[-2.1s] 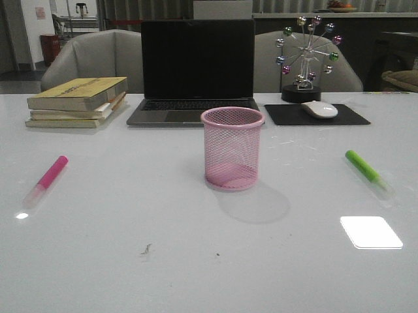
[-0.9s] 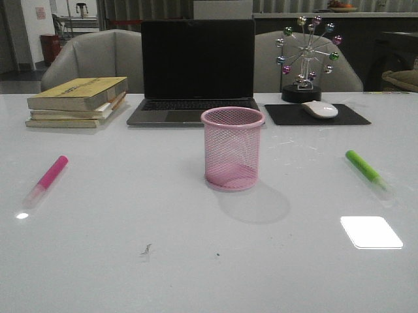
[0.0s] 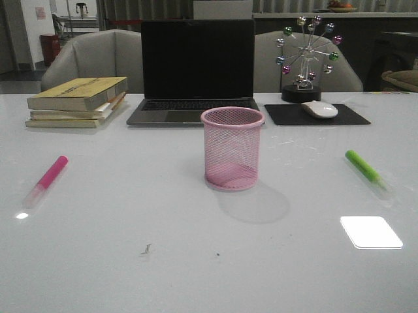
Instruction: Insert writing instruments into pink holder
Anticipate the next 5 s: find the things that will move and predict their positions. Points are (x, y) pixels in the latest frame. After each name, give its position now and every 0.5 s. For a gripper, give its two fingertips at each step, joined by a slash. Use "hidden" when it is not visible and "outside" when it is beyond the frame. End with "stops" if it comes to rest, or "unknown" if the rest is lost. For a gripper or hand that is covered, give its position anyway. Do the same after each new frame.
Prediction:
green highlighter pen: (370, 174) (370, 174) (370, 174) (370, 174) (370, 174) (370, 174) (370, 174) (371, 174) (372, 174) (372, 142) (361, 113)
robot's right gripper: outside outside outside outside (404, 77)/outside (349, 126)/(378, 126) (351, 151)/(378, 150) (351, 161)/(375, 160) (348, 168)/(371, 168) (351, 167)/(368, 166) (338, 78)/(356, 77)

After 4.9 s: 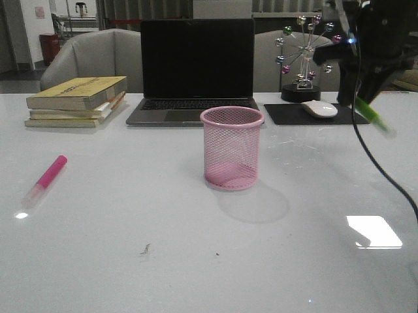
green highlighter pen: (371, 115) (320, 106) (269, 98) (228, 100) (230, 135) (228, 138) stops
robot's left gripper: outside outside outside outside outside outside outside outside outside (24, 117)/(54, 115) (40, 145)/(68, 143)
robot's right gripper: (342, 100)/(360, 100) (294, 12)/(312, 12) (214, 20)/(232, 21) (211, 64)/(228, 63) (215, 38)/(239, 38) outside outside outside outside outside outside

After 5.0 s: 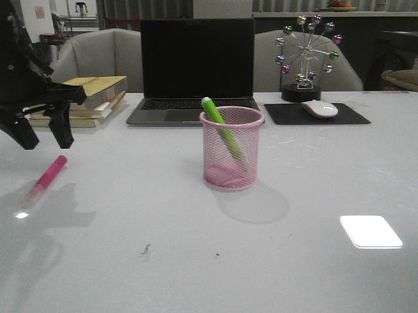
pink highlighter pen: (46, 181) (41, 182) (36, 183) (31, 183) (70, 121) (138, 45) (217, 32) (235, 77) (237, 89) (233, 124) (231, 139)
robot's left gripper: (40, 144)/(68, 143) (46, 143)/(73, 141) (48, 167)/(74, 166) (54, 173)/(67, 173) (89, 116)/(100, 116) outside outside (247, 38)/(260, 37) (244, 32)/(266, 29) outside outside

